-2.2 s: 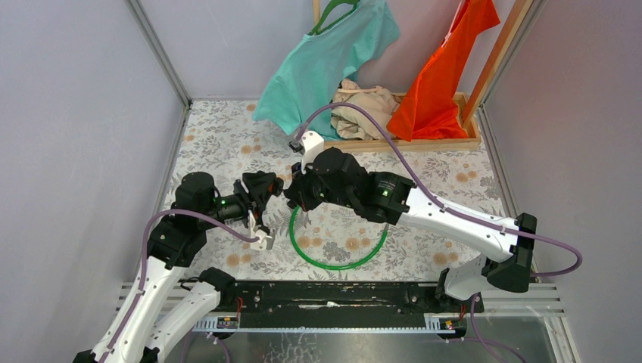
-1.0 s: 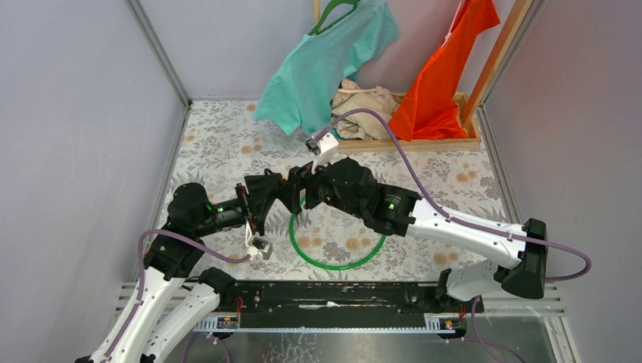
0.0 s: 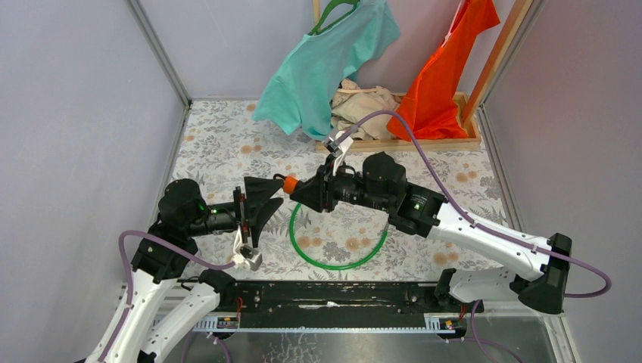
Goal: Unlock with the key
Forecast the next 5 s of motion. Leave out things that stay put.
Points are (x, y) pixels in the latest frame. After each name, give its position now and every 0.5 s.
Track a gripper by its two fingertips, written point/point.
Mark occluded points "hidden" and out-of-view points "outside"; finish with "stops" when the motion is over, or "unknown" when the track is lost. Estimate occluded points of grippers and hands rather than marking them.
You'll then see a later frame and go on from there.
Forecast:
orange padlock: (288, 183) (278, 201) (279, 202) (280, 201) (279, 201) (276, 199) (277, 195) (280, 193) (284, 193) (289, 194) (294, 198)
black-headed keys: hidden hidden (305, 212) (303, 212) (300, 212) (299, 212) hidden hidden hidden hidden (325, 214)
robot's left gripper: (289, 185)/(287, 202) (291, 194)/(288, 209) (290, 197)/(288, 208) (290, 196)/(288, 207) (289, 194)/(287, 206) (287, 195)/(286, 203) (289, 186)/(287, 197) (288, 188)/(287, 200) (287, 185)/(285, 203) (288, 182)/(286, 193) (286, 182)/(286, 182)
robot's right gripper: (292, 194)/(296, 189) (281, 206)/(284, 201) (284, 208)/(291, 192) (300, 205)/(304, 195) (296, 201)/(296, 201) (293, 202)/(293, 202) (293, 204)/(303, 188) (274, 201)/(283, 184) (280, 197)/(283, 192) (299, 205)/(302, 199) (298, 204)/(300, 202)

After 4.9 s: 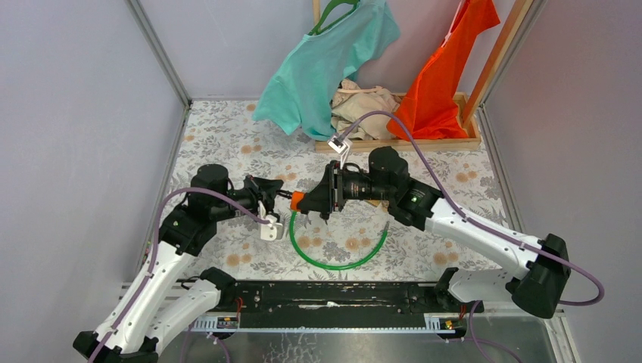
orange padlock: (293, 199) (303, 196) (310, 194) (304, 191) (309, 190) (331, 197) (336, 212) (335, 225) (338, 229) stops
black-headed keys: (324, 215) (331, 211) (335, 207) (328, 207) (329, 206) (345, 209) (347, 223) (347, 235) (352, 238) stops
robot's left gripper: (286, 184)/(286, 184) (293, 167)/(292, 187) (302, 187)/(300, 207) (298, 183)/(298, 185) (295, 166)/(294, 197) (261, 164)/(272, 191) (256, 169)/(271, 189) (257, 167)/(274, 185) (253, 165)/(273, 178) (252, 175)/(274, 180) (240, 176)/(264, 180)
robot's right gripper: (298, 204)/(301, 201) (313, 196)/(315, 197) (314, 199)/(316, 199) (304, 192)/(306, 193) (309, 192)/(311, 195) (335, 199)/(340, 200) (336, 217)/(341, 217) (331, 229)/(340, 230) (346, 201)/(372, 201) (433, 179)/(461, 189) (436, 175)/(463, 185)

